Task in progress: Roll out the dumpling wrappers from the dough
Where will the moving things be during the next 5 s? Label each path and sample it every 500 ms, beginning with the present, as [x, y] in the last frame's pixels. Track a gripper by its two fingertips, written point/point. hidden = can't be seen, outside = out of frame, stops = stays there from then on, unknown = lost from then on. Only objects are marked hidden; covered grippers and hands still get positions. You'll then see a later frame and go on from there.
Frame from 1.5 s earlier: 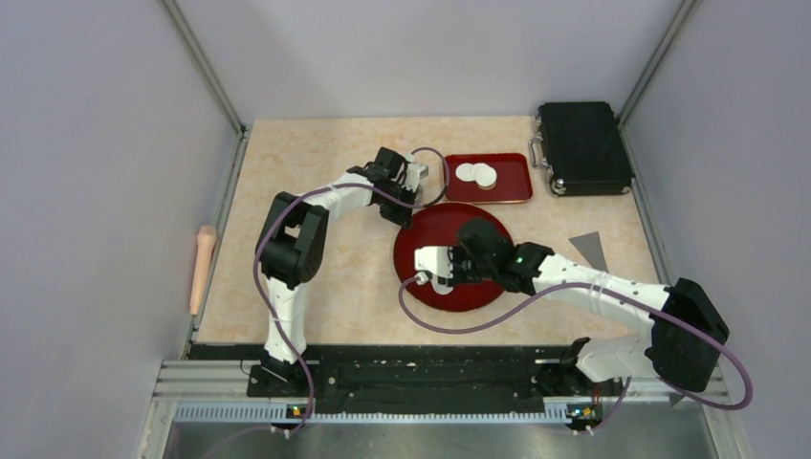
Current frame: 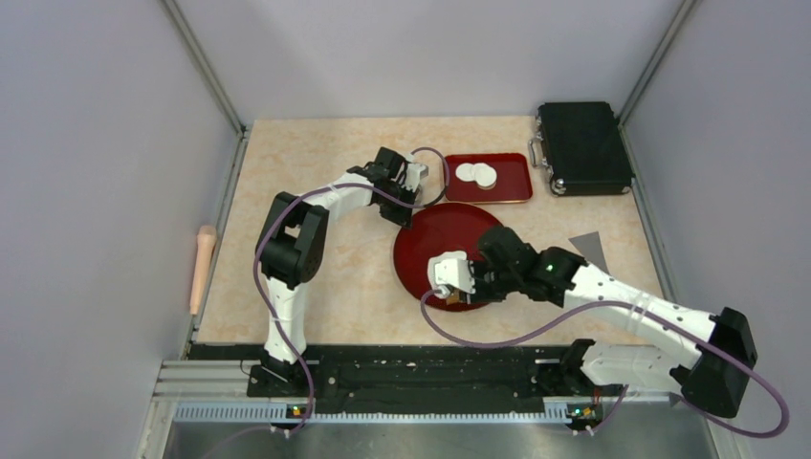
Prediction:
robot's right gripper: [473, 291]/[472, 279] [460, 257]/[462, 246] [454, 262]/[456, 251] [454, 266]/[454, 255] [456, 273]/[456, 262] [458, 283]/[457, 272] [464, 280]/[464, 269] [451, 254]/[452, 243] [449, 268]/[449, 257] [450, 276]/[450, 265] [451, 283]/[450, 272]

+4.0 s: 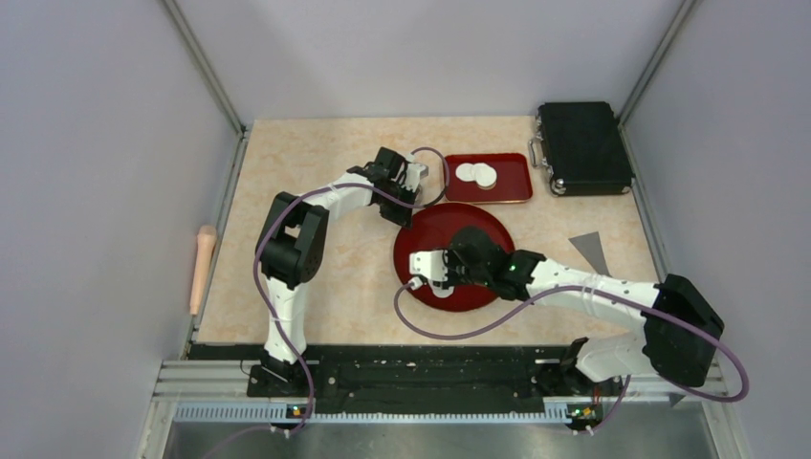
wooden dough roller: hidden hidden hidden hidden [470, 278] [505, 258] [536, 239] [544, 223] stops
metal ring cutter: [411, 193] [411, 193] [411, 193] [411, 193] [411, 193] [411, 193] [411, 193] [411, 193] [409, 194] [409, 192] [421, 208]
robot's left gripper: [410, 227]/[410, 227] [410, 227]/[410, 227] [410, 227]/[410, 227] [410, 227]/[410, 227] [409, 227]/[409, 227] [404, 225]/[404, 225] [388, 219]/[402, 226] [376, 196]/[401, 209] [387, 179]/[404, 184] [399, 189]/[399, 189] [418, 189]/[418, 189]
robot's right gripper: [450, 269]/[450, 258] [450, 276]/[450, 265] [451, 283]/[450, 272] [454, 294]/[452, 283] [478, 271]/[479, 260] [539, 233]/[545, 224] [538, 254]/[547, 240] [517, 264]/[535, 232] [510, 249]/[534, 222] stops

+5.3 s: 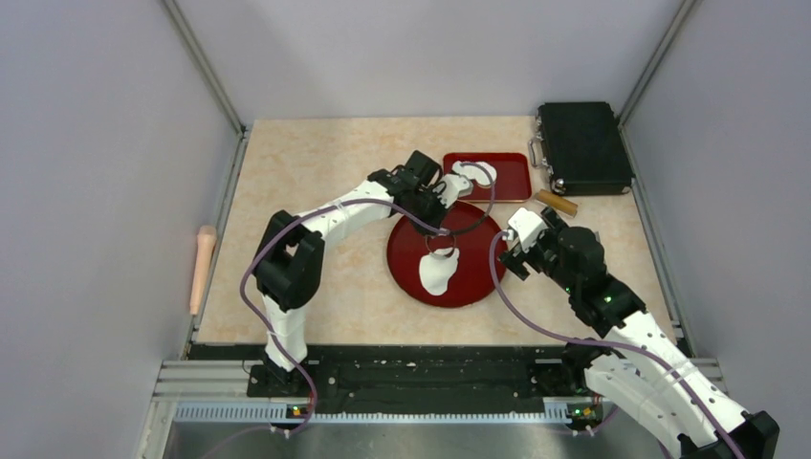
metal ring cutter: [440, 242] [439, 253] [438, 261] stops
robot's left gripper: [436, 233]/[436, 233] [437, 248]/[437, 248] [436, 250]/[436, 250] [436, 250]/[436, 250] [437, 251]/[437, 251] [433, 244]/[441, 255] [396, 187]/[421, 206] [381, 214]/[398, 220] [388, 218]/[393, 220] [381, 215]/[395, 217] [395, 223]/[407, 226]
robot's right gripper: [509, 248]/[537, 220] [510, 247]/[539, 219] [510, 247]/[539, 219] [509, 248]/[538, 219] [508, 248]/[537, 220] [503, 254]/[529, 224] [464, 251]/[475, 213] [427, 257]/[439, 227] [431, 264]/[445, 236] [432, 270]/[446, 241] [434, 273]/[447, 244]

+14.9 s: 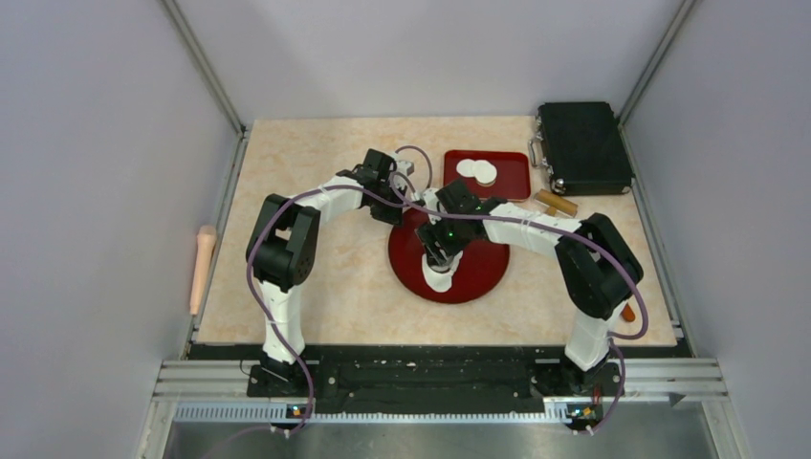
metal scraper with orange handle: [601, 270] [601, 270] [601, 270] [601, 270] [601, 270] [601, 270] [601, 270] [601, 270] [599, 265] [571, 235] [526, 192]
robot's left gripper: [400, 225]/[400, 225] [400, 225]/[400, 225] [399, 224]/[399, 224] [399, 224]/[399, 224] [399, 224]/[399, 224] [398, 224]/[398, 224] [388, 218]/[399, 222] [376, 209]/[400, 219] [378, 191]/[403, 205] [443, 160]/[463, 176] [486, 182]/[495, 187]
robot's right gripper: [432, 262]/[448, 249] [432, 262]/[448, 249] [435, 263]/[447, 248] [437, 265]/[447, 248] [442, 272]/[456, 249] [441, 264]/[456, 238] [497, 238]/[521, 211] [592, 296]/[625, 279] [621, 304]/[625, 302] [605, 246]/[610, 241] [560, 234]/[565, 229]

